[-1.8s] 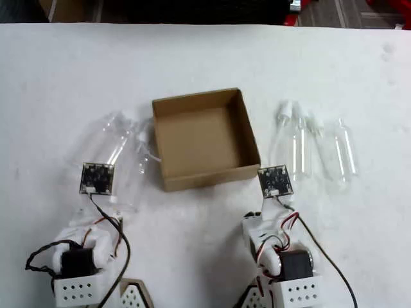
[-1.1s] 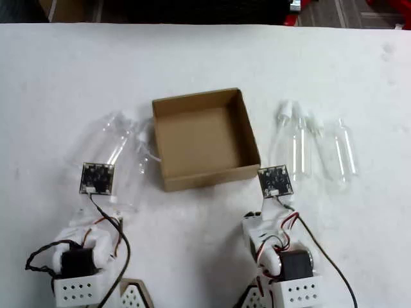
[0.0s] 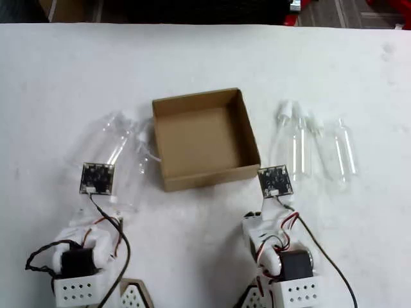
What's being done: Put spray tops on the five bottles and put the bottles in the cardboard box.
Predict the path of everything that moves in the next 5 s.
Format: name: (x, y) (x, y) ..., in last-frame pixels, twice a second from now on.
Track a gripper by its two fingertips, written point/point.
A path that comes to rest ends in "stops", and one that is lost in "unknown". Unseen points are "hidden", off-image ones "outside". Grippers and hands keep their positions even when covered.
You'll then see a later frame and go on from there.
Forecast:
left gripper: (100, 198)/(108, 198) (100, 198)/(108, 198) (100, 198)/(108, 198) (100, 198)/(108, 198) (99, 189)/(107, 189) (94, 174)/(102, 175) (89, 173)/(97, 174) (89, 173)/(97, 174) (93, 168)/(101, 171) (95, 158)/(104, 162) (110, 137)/(120, 143)
right gripper: (259, 213)/(266, 212) (259, 213)/(266, 212) (258, 211)/(265, 209) (256, 208)/(264, 207) (250, 186)/(257, 185) (245, 158)/(250, 157) (250, 161)/(255, 160) (249, 162)/(255, 161) stops

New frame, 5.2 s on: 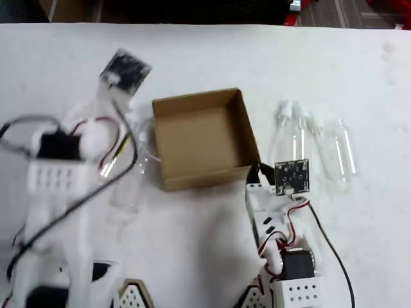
clear plastic bottle: (118, 153) (118, 153) (118, 153) (118, 153) (118, 153) (114, 150) (127, 122) (145, 115) (163, 108) (172, 105) (169, 107)
left gripper: (121, 126)/(131, 133) (129, 110)/(145, 116) (123, 115)/(140, 123) (122, 118)/(141, 126) (123, 123)/(141, 132) (127, 122)/(137, 127) (139, 86)/(150, 90) (146, 81)/(160, 84) (154, 75)/(169, 77) (161, 74)/(177, 76) (165, 77)/(179, 79)

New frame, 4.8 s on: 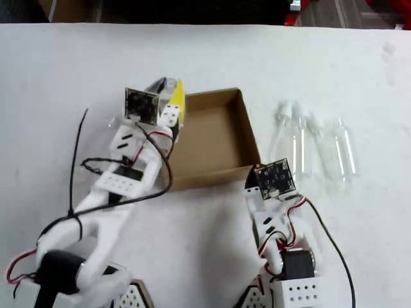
left gripper: (166, 77)/(180, 80) (163, 76)/(177, 78) (159, 76)/(173, 79) (159, 76)/(173, 79) (157, 78)/(184, 82) (146, 74)/(175, 77) (100, 111)/(136, 108) (91, 118)/(117, 117) (82, 126)/(99, 127) (95, 119)/(110, 124) (100, 111)/(117, 116)

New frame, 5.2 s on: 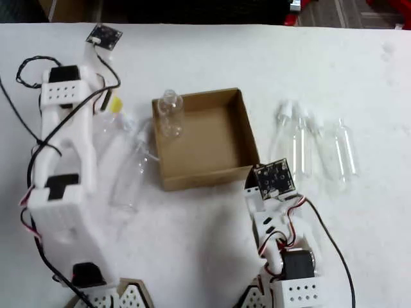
clear plastic bottle: (95, 142) (95, 142) (92, 139) (94, 136) (115, 130) (128, 136) (140, 140) (156, 139) (173, 137) (175, 147) (172, 153)
white spray top: (125, 131) (125, 131) (129, 128) (133, 126) (133, 126) hidden hidden hidden (133, 126) stops
left gripper: (98, 108)/(116, 112) (100, 112)/(119, 119) (100, 110)/(113, 117) (104, 108)/(113, 113) (125, 101)/(135, 106) (134, 105)/(145, 111) (141, 109)/(153, 115) (150, 107)/(165, 113) (163, 107)/(180, 112) (171, 122)/(186, 127) (166, 130)/(180, 136)

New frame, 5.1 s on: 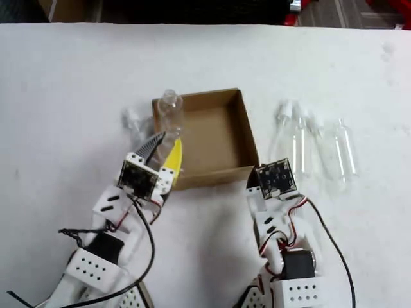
clear plastic bottle: (171, 115) (171, 115) (171, 115) (171, 115) (171, 115) (171, 115) (171, 115) (174, 115) (182, 112) (191, 109) (193, 108)
clear plastic bottle: (171, 155) (170, 158) (173, 158) (175, 159) (175, 159) (175, 159) (175, 159) (179, 158) (187, 155) (192, 153) (192, 152)
cardboard box: (204, 139) (204, 140) (204, 140) (204, 140) (204, 140) (204, 140) (204, 140) (207, 139) (215, 137) (223, 137) (223, 137)
left gripper: (165, 132)/(179, 138) (165, 139)/(179, 146) (163, 140)/(184, 148) (145, 130)/(178, 134) (96, 134)/(127, 132) stops
right gripper: (256, 166)/(261, 164) (256, 166)/(261, 164) (256, 166)/(261, 164) (256, 166)/(261, 164) (264, 159)/(275, 156) (258, 133)/(273, 130) (248, 129)/(262, 125) (246, 127)/(259, 125) (257, 131)/(265, 130) (265, 133)/(271, 133) (264, 134)/(273, 135)

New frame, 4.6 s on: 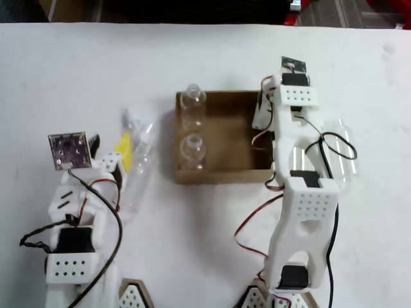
white spray top: (133, 126) (133, 126) (133, 126) (133, 126) (133, 126) (133, 126) (133, 126) hidden hidden hidden (130, 138)
left gripper: (99, 134)/(128, 132) (99, 134)/(128, 132) (99, 134)/(128, 132) (95, 134)/(124, 132) (98, 135)/(128, 133) (105, 134)/(135, 134) (116, 127)/(144, 131) (123, 120)/(148, 129) (114, 128)/(137, 138) (105, 135)/(125, 146) (100, 140)/(118, 151)
right gripper: (266, 133)/(272, 134) (263, 134)/(273, 135) (264, 125)/(278, 127) (282, 103)/(297, 105) (298, 118)/(314, 119) (303, 150)/(318, 152) (300, 166)/(315, 169) (299, 171)/(313, 174) (299, 172)/(313, 175) stops

